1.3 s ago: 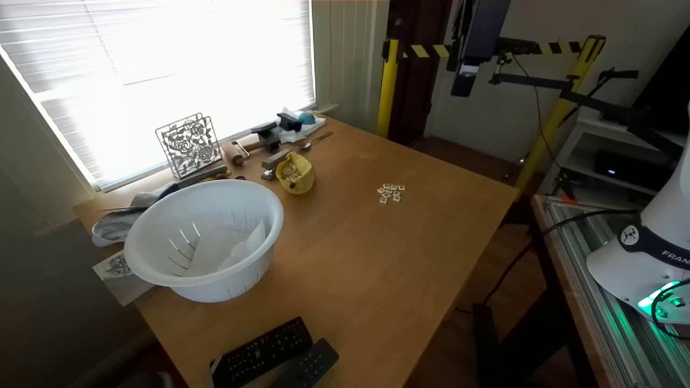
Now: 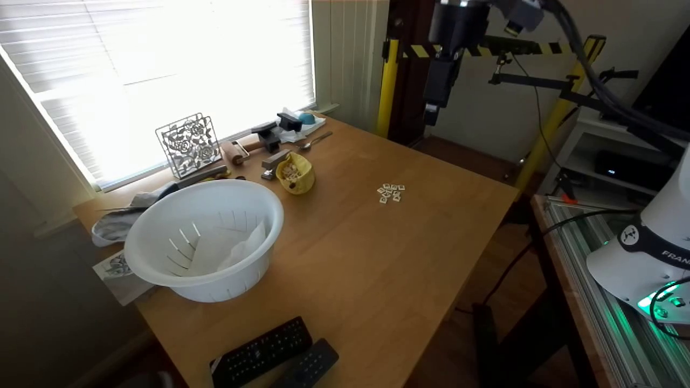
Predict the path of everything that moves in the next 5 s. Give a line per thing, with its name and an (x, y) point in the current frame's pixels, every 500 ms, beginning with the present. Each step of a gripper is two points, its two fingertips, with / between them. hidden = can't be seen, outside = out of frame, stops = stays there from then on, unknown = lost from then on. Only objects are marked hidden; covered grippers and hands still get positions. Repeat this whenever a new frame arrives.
gripper: (439, 106)/(427, 122) (436, 141)/(428, 158) (434, 143)/(425, 161) (407, 170)/(395, 187) (392, 188)/(385, 206) (390, 186)/(381, 202) (390, 187)/(381, 203) (383, 183)/(375, 198) (380, 193)/(377, 199) (381, 196)/(381, 196) (383, 195)/(383, 195)

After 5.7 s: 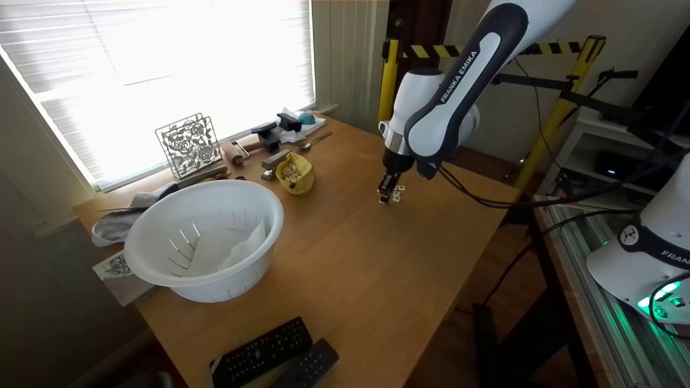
gripper: (384, 202)/(384, 202) (383, 210)/(383, 210) (384, 209)/(384, 210) (383, 209)/(383, 209) (379, 208)/(379, 208) (377, 207)/(377, 208) (376, 207)/(376, 207) (375, 206)/(375, 206) (375, 207)/(375, 207) (373, 197)/(373, 197) (381, 183)/(381, 183)

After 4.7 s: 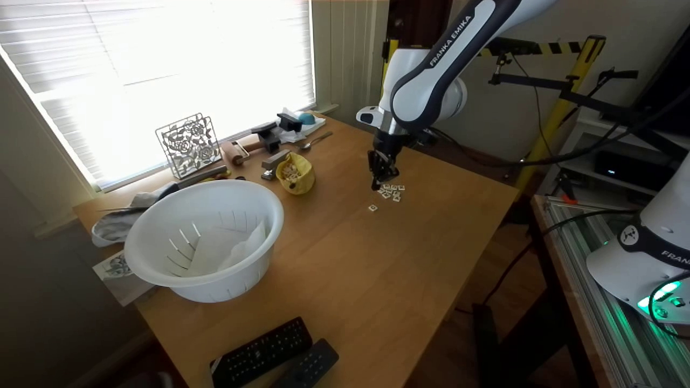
gripper: (376, 190)/(376, 190) (385, 182)/(385, 182) (393, 185)/(393, 185) (400, 190)/(400, 190) (399, 193)/(399, 193) (396, 200)/(395, 200) (397, 199)/(396, 200) (396, 200)/(396, 200) (391, 206)/(391, 206) stops

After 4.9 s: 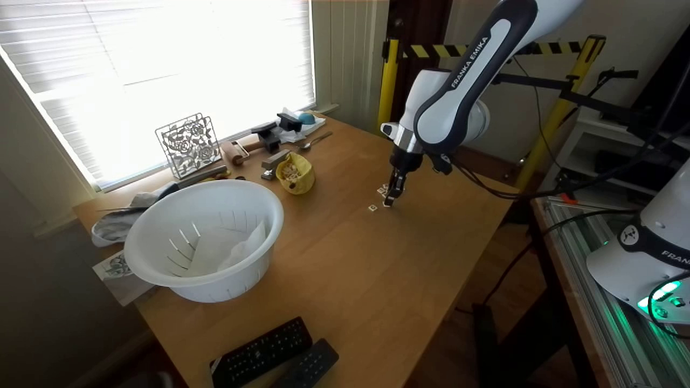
small white letter tile: (387, 205) (385, 204) (383, 203) (379, 201) (376, 199) stops
gripper: (388, 205)/(388, 205) (387, 205)/(387, 205) (386, 204)/(386, 204) (382, 201)/(382, 201) (378, 200)/(378, 200) (377, 200)/(377, 200) (376, 200)/(376, 200) (372, 201)/(372, 201) (368, 201)/(368, 201) (369, 199)/(369, 199) (372, 195)/(372, 195)

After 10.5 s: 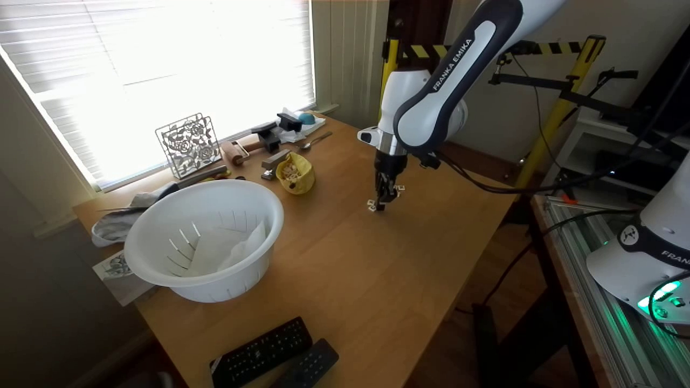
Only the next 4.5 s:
gripper: (380, 210)/(380, 210) (381, 211)/(381, 211) (377, 206)/(377, 206) (375, 191)/(375, 192) (381, 185)/(381, 186) (391, 192)/(391, 192) (393, 193)/(393, 193) (389, 194)/(389, 194) stops

